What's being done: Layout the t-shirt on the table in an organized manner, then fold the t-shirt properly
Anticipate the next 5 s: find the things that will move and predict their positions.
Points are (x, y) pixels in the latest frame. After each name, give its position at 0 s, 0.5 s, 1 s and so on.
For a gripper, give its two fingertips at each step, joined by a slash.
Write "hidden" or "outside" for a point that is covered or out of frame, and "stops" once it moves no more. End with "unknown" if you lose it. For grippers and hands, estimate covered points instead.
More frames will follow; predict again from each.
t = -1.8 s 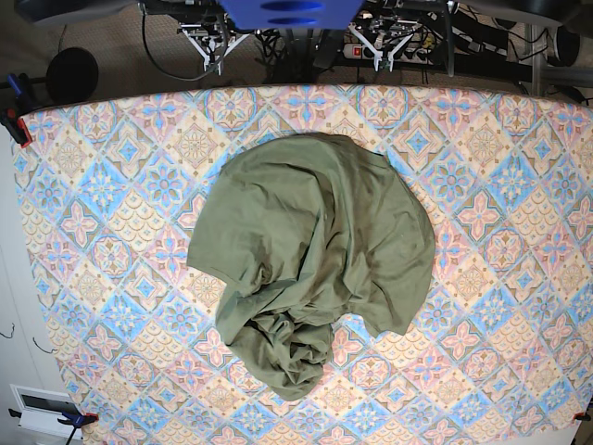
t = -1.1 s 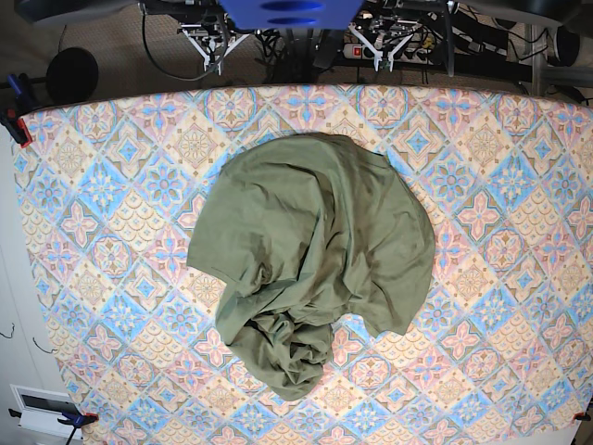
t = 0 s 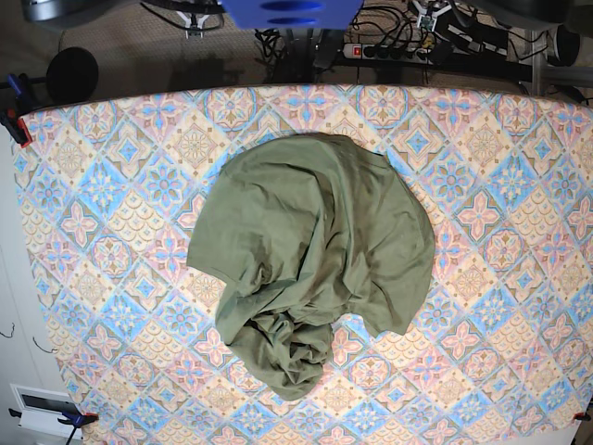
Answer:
olive green t-shirt: (309, 250) (309, 250) (309, 250) (309, 250) (309, 250) (309, 250) (306, 246) (307, 224) (311, 214) (305, 220) (275, 239)
robot's left gripper: outside (430, 4)/(430, 4) (419, 33)/(418, 33) (447, 112)/(447, 112) (439, 199)/(424, 199) (437, 212)/(417, 219) (366, 195)/(366, 195) (369, 140)/(368, 139) (375, 118)/(374, 118) (367, 120)/(366, 120) (281, 125)/(280, 124)
robot's right gripper: outside (170, 1)/(170, 1) (137, 43)/(137, 43) (188, 81)/(188, 81) (258, 113)/(248, 116) (256, 119)/(245, 123) (250, 126)/(239, 129) (222, 173)/(205, 172) (216, 179)/(200, 174) (190, 212)/(189, 212) (139, 289)/(139, 289)

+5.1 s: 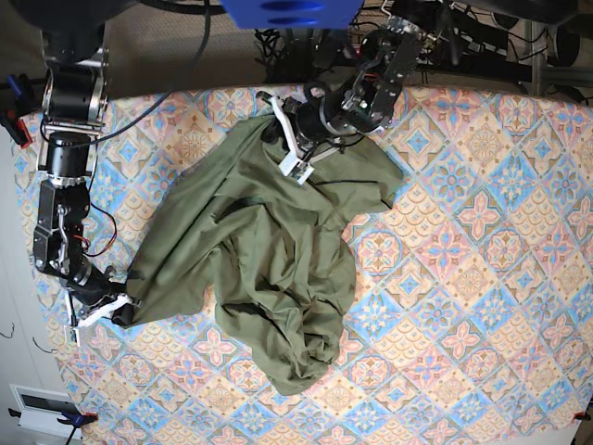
olive green t-shirt: (268, 243) (255, 245) (252, 245) (252, 245) (252, 245) (252, 245) (238, 243) (217, 245) (206, 248) stops
robot's left gripper: (267, 130)/(266, 130) (241, 143)/(231, 125) (279, 160)/(262, 122) (388, 214)/(359, 188) (420, 212)/(390, 196) (419, 230)/(389, 213) (409, 235)/(380, 224) (365, 274)/(335, 266) (317, 307)/(288, 304) (310, 302)/(309, 302) (338, 298)/(314, 303)
robot's right gripper: (135, 306)/(134, 305) (132, 295)/(114, 295) (146, 206)/(128, 207) (185, 176)/(169, 176) (208, 144)/(192, 144) (220, 162)/(208, 161) (143, 165)/(142, 164) (98, 195)/(97, 195) (86, 207)/(84, 207) stops

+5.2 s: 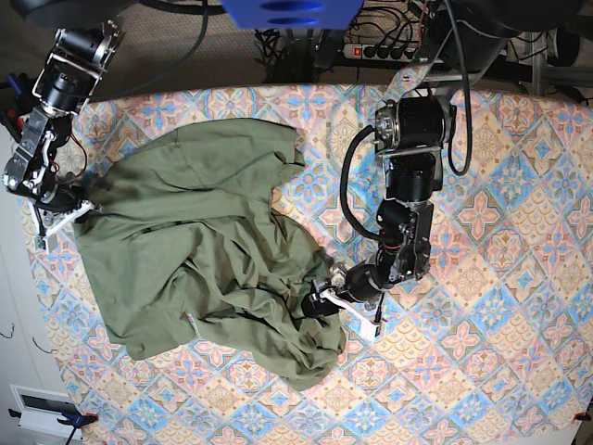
olive green t-shirt: (206, 248) (226, 248) (246, 248) (269, 242) (264, 241) (263, 241) (263, 241) (263, 241) (264, 244) (266, 259) (269, 271)
robot's left gripper: (326, 298)/(302, 303) (320, 299)/(319, 299) (418, 248)/(418, 247) (433, 156)/(433, 156) (491, 204)/(469, 202) (424, 245)/(399, 241) (460, 245)/(437, 248) (440, 263)/(420, 271) (414, 282)/(414, 282) (428, 410)/(428, 410) (464, 364)/(433, 389)
robot's right gripper: (87, 207)/(86, 207) (87, 207)/(86, 207) (88, 227)/(87, 226) (90, 247)/(89, 246) (91, 218)/(90, 218) (95, 227)/(94, 226) (96, 226)/(95, 225) (97, 227)/(96, 226) (97, 226)/(96, 226) (104, 226)/(103, 225) (105, 229)/(104, 229)

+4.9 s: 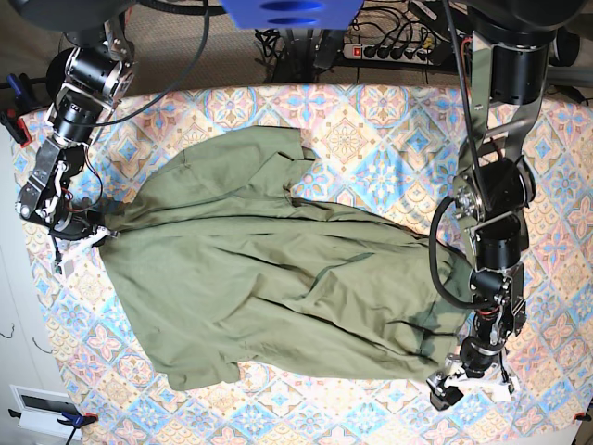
olive green t-shirt: (269, 271) (269, 271) (269, 271) (276, 267) (281, 257) (283, 251) (283, 251) (283, 251) (283, 251) (282, 253) (282, 257)
robot's left gripper: (462, 376)/(432, 401) (453, 297)/(428, 308) (423, 278)/(421, 278) (442, 257)/(441, 257) (453, 200)/(452, 199) (484, 225)/(458, 225) (445, 259)/(419, 261) (449, 250)/(422, 251) (456, 241)/(431, 246) (430, 231)/(429, 231) (440, 335)/(439, 335)
robot's right gripper: (105, 230)/(104, 230) (108, 212)/(107, 212) (108, 213)/(107, 213) (108, 214)/(106, 214) (108, 216)/(107, 216) (107, 221)/(106, 221) (107, 220)/(106, 219) (107, 220)/(106, 219) (107, 220)/(106, 220) (107, 221)/(106, 221) (105, 243)/(104, 242)

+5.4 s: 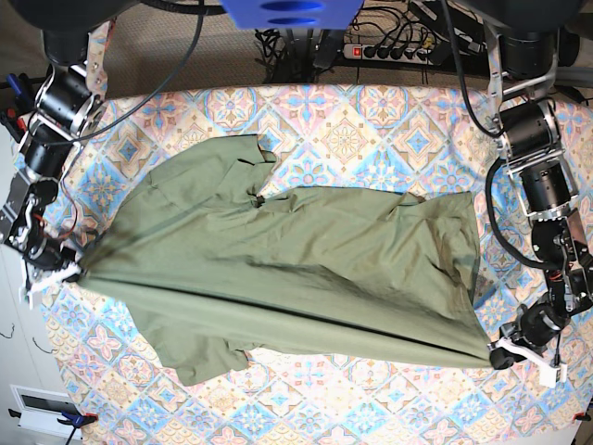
olive green t-shirt: (282, 261) (276, 261) (270, 262) (268, 262) (269, 262) (270, 260) (271, 260) (271, 260) (271, 260) (250, 253) (223, 246)
robot's left gripper: (491, 355)/(490, 356) (499, 297)/(484, 304) (476, 238)/(459, 239) (445, 230)/(438, 230) (479, 240)/(478, 240) (480, 196)/(479, 196) (486, 189)/(486, 189) (486, 189)/(486, 189) (486, 190)/(486, 190) (489, 204)/(488, 204) (483, 173)/(482, 173)
robot's right gripper: (79, 262)/(78, 262) (107, 266)/(99, 265) (92, 244)/(84, 243) (97, 234)/(88, 234) (98, 220)/(90, 219) (102, 201)/(91, 200) (125, 218)/(110, 218) (129, 192)/(113, 192) (147, 193)/(132, 193) (105, 182)/(103, 181) (69, 200)/(67, 199)

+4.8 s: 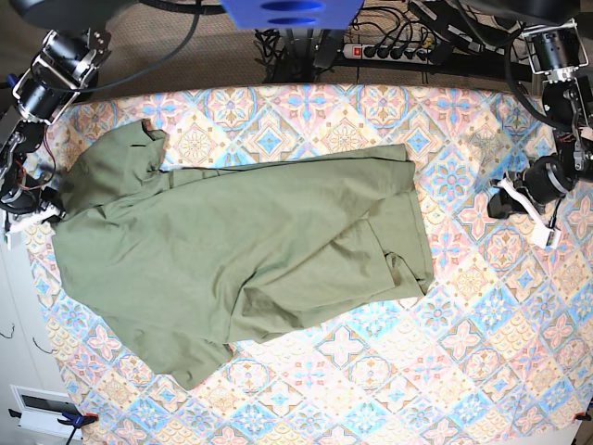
olive green t-shirt: (223, 246) (223, 246) (223, 246) (223, 246) (229, 250) (251, 254) (259, 253) stops
robot's left gripper: (488, 201)/(488, 201) (469, 223)/(466, 222) (385, 253)/(369, 252) (383, 263)/(368, 264) (372, 308)/(371, 308) (450, 356)/(449, 356) (489, 339)/(464, 343) (464, 237)/(442, 237) (452, 185)/(428, 181) (410, 165)/(399, 162) (422, 180)/(422, 180)
robot's right gripper: (66, 205)/(64, 204) (74, 195)/(73, 194) (84, 195)/(83, 195) (84, 197)/(83, 196) (86, 196)/(85, 195) (87, 196)/(85, 195) (87, 195)/(86, 194) stops

